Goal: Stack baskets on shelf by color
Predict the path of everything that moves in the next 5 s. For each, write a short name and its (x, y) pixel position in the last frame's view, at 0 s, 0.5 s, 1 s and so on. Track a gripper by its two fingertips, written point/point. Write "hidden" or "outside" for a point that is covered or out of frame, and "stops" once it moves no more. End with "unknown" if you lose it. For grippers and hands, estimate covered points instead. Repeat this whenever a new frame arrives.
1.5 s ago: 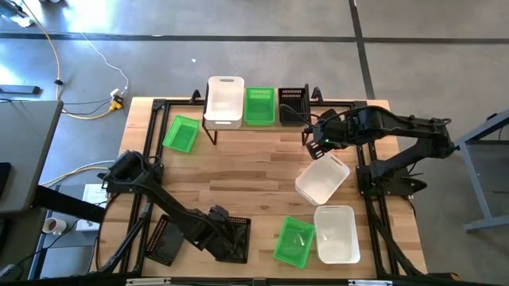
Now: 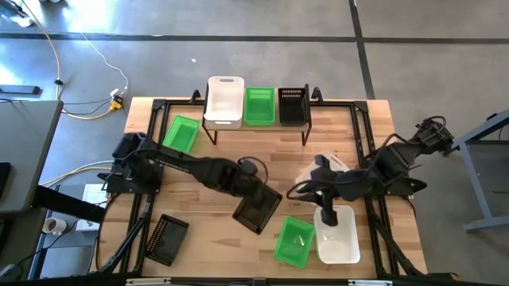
black plastic basket: (258, 208) (263, 193) (269, 178) (272, 166) (272, 160) (278, 157) (283, 150) (286, 144) (288, 130) (292, 107) (298, 82)
robot's left gripper: (252, 188)/(253, 188) (264, 167)/(264, 167) (264, 155)/(264, 155) (263, 146)/(264, 146) (264, 141)/(264, 141) (273, 138)/(273, 139) (273, 137)/(274, 139) (268, 134)/(273, 142) (259, 121)/(265, 133) (253, 110)/(258, 122) (246, 97)/(252, 109)
robot's right gripper: (298, 199)/(298, 194) (287, 197)/(285, 188) (283, 173)/(284, 166) (288, 164)/(293, 159) (292, 158)/(298, 155) (292, 154)/(298, 152) (297, 147)/(298, 147) (301, 139)/(301, 139) (306, 128)/(306, 128) (306, 96)/(306, 96) (315, 69)/(315, 69)

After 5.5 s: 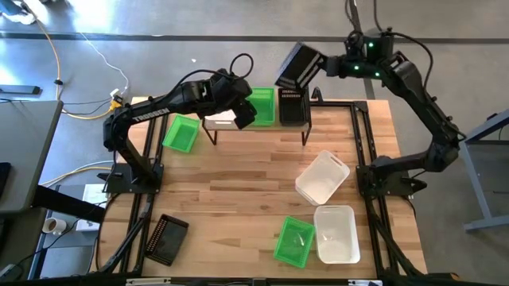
black plastic basket: (301, 68) (301, 73) (302, 71) (298, 92) (295, 97) (294, 98) (296, 96) (295, 99) (294, 101) (293, 105) (293, 107)
robot's right gripper: (317, 65)/(317, 65) (317, 70)/(317, 70) (319, 65)/(319, 65) (311, 84)/(311, 84) (307, 88)/(307, 88) (307, 89)/(307, 89) (309, 87)/(309, 87) (307, 89)/(307, 89) stops

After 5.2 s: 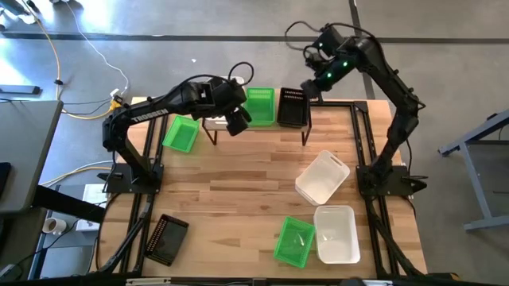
robot's left gripper: (233, 100)/(239, 111) (218, 119)/(223, 130) (205, 148)/(209, 159) (201, 161)/(202, 173) (186, 155)/(188, 168) (176, 153)/(178, 165) (169, 133)/(177, 141) (164, 117)/(174, 121) (162, 121)/(172, 124) (162, 125)/(172, 127) (163, 131)/(174, 132)
robot's right gripper: (303, 98)/(306, 96) (294, 118)/(297, 115) (290, 137)/(293, 133) (289, 149)/(292, 144) (305, 166)/(308, 161) (312, 162)/(316, 158) (312, 159)/(316, 155) stops

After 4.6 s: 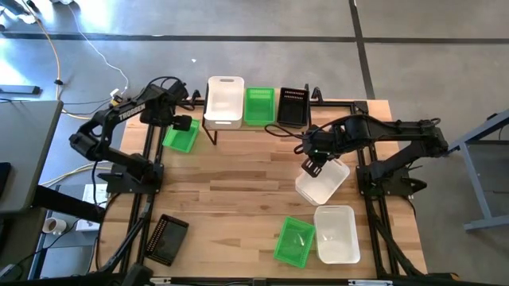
green plastic basket: (181, 133) (181, 133) (181, 133) (179, 133) (181, 127) (179, 119) (172, 96) (163, 74) (168, 77) (181, 91) (203, 110)
robot's left gripper: (163, 127)/(174, 129) (163, 131)/(173, 133) (164, 134)/(171, 135) (166, 136)/(167, 136) (169, 133)/(169, 133) (168, 125)/(168, 125) (163, 104)/(164, 104) (152, 80)/(153, 80) (159, 83)/(159, 83) (171, 99)/(171, 99) (194, 114)/(194, 114)
robot's right gripper: (311, 157)/(314, 153) (311, 158)/(314, 153) (311, 158)/(314, 153) (311, 158)/(314, 154) (311, 158)/(314, 154) (310, 158)/(313, 154) (309, 158)/(312, 154) (307, 156)/(311, 151) (305, 155)/(308, 151) (293, 159)/(295, 154) (292, 163)/(294, 158)

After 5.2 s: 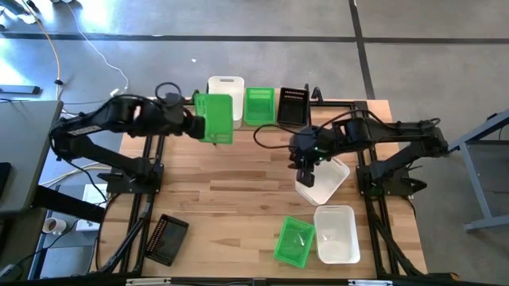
green plastic basket: (213, 118) (227, 141) (235, 156) (239, 165) (242, 168) (244, 169) (246, 169) (246, 169) (253, 165) (261, 150) (263, 119)
robot's left gripper: (202, 122)/(202, 123) (215, 144)/(215, 144) (221, 160)/(221, 160) (224, 170)/(225, 170) (226, 172)/(226, 172) (229, 174)/(230, 174) (234, 175)/(234, 175) (233, 175)/(235, 176) (230, 171)/(237, 173) (225, 150)/(231, 154) (218, 134)/(223, 139)
robot's right gripper: (288, 167)/(289, 162) (280, 180)/(279, 174) (276, 188)/(274, 181) (265, 199)/(263, 192) (251, 202)/(249, 195) (248, 196)/(247, 190) (250, 192)/(249, 187) (250, 190)/(250, 190) (260, 188)/(260, 188) (264, 170)/(264, 170) (262, 144)/(262, 144)

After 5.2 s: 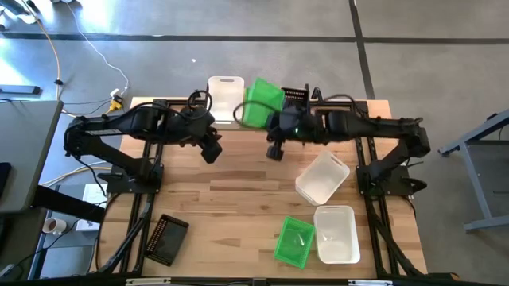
green plastic basket: (263, 103) (270, 89) (267, 91) (265, 93) (262, 95) (260, 101) (260, 100) (262, 99) (261, 105) stops
robot's left gripper: (217, 131)/(221, 136) (215, 127)/(220, 133) (209, 116)/(214, 121) (207, 112)/(212, 117) (206, 110)/(212, 115) (206, 110)/(212, 115) (206, 110)/(212, 115) (206, 110)/(212, 115) (206, 111)/(212, 115) (204, 118)/(209, 123) (203, 137)/(207, 143)
robot's right gripper: (261, 127)/(261, 127) (268, 111)/(268, 111) (263, 117)/(263, 117) (265, 109)/(265, 109) (264, 114)/(264, 114) (263, 120)/(263, 120) (264, 118)/(264, 118) (264, 115)/(265, 110) (264, 117)/(265, 111) (271, 136)/(273, 131) (283, 153)/(285, 148)

